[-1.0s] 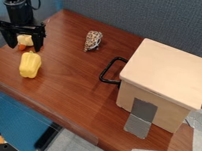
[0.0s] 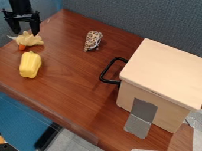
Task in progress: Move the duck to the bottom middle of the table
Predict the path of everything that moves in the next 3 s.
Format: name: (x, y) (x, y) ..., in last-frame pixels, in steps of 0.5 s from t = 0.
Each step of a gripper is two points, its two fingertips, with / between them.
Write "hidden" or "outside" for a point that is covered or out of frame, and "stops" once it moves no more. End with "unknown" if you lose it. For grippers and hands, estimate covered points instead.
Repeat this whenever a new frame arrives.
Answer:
yellow plush duck: (28, 40) (30, 41) (36, 32) (47, 44) (56, 74) (57, 92) (58, 98)
black robot gripper: (17, 34)/(35, 36) (19, 41)/(33, 45) (24, 35)/(37, 38) (33, 48)/(47, 52) (44, 77)/(58, 82) (44, 94)/(61, 100) (38, 79)/(65, 85)

